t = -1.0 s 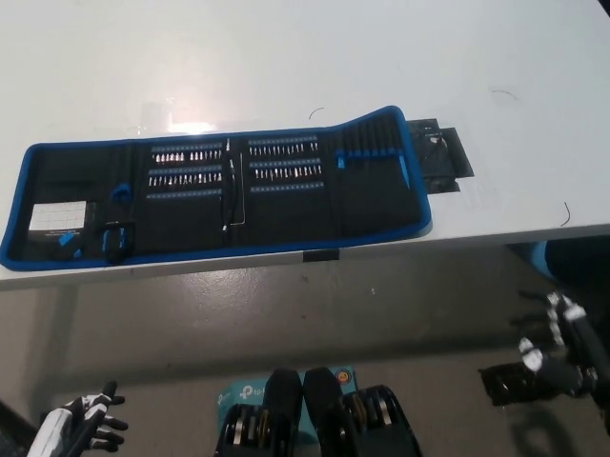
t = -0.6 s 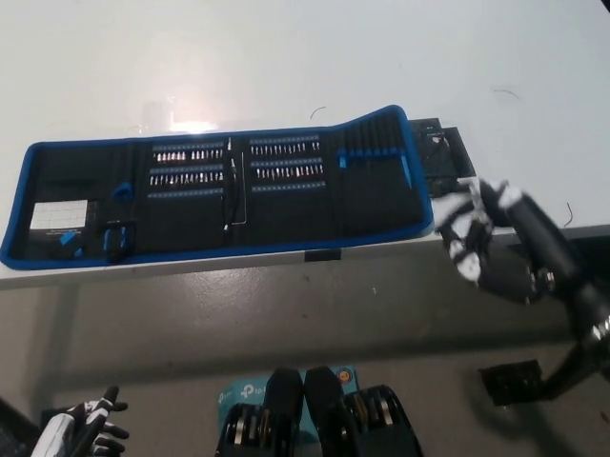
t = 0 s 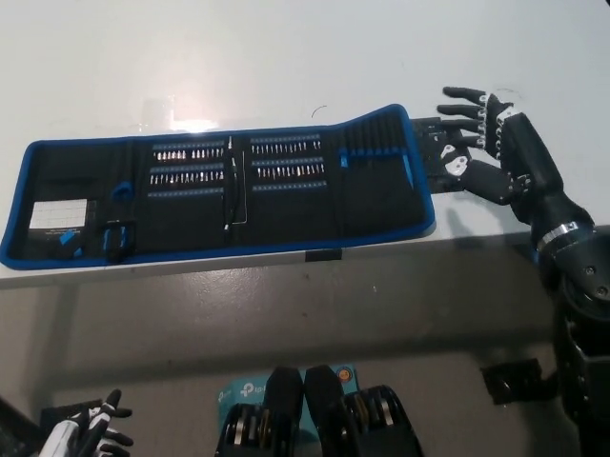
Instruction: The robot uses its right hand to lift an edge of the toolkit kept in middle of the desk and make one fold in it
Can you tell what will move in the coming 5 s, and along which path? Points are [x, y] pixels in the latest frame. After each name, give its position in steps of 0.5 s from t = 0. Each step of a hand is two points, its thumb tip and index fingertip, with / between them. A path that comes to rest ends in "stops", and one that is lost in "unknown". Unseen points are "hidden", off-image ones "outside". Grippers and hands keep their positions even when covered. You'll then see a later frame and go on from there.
black toolkit case with blue trim: [218, 192] [218, 192] [218, 192] [218, 192] [213, 192] [211, 192] [201, 195] [194, 198] [177, 196] [156, 191] [149, 208]
left robot hand: [117, 391]/[132, 413] [101, 381]/[134, 411] [102, 377]/[139, 410] [106, 373]/[146, 406] [107, 366]/[148, 398] [108, 359]/[149, 391] [113, 345]/[154, 378] [117, 336]/[157, 371] [120, 337]/[159, 373] [126, 337]/[164, 372] [144, 326]/[181, 366]
right robot hand: [443, 146]/[443, 90] [454, 160]/[494, 96] [413, 193]/[455, 157] [417, 190]/[457, 157] [404, 191]/[446, 160] [390, 192]/[433, 161] [383, 202]/[410, 178] [377, 208]/[393, 188] [336, 183]/[348, 158] [273, 160]/[282, 131] [252, 233]/[253, 205]

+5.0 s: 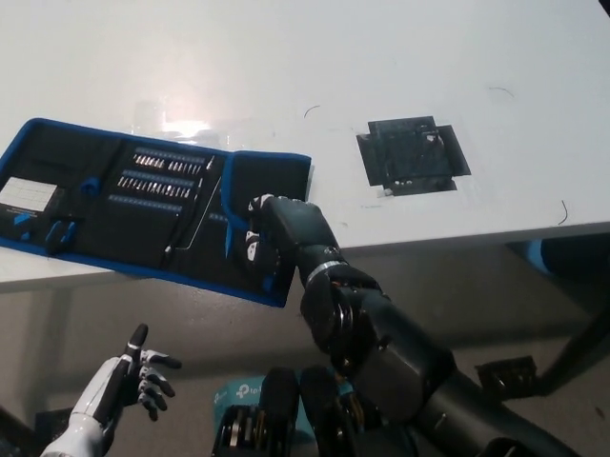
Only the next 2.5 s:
left robot hand: [144, 326]/[181, 366] [147, 328]/[185, 368] [148, 335]/[186, 375] [145, 348]/[183, 387] [143, 352]/[181, 389] [141, 352]/[180, 390]
right robot hand: [252, 233]/[253, 205] [254, 236]/[251, 208] [256, 234]/[258, 177] [249, 243]/[249, 140] [351, 229]/[362, 125] [459, 248]/[488, 158]

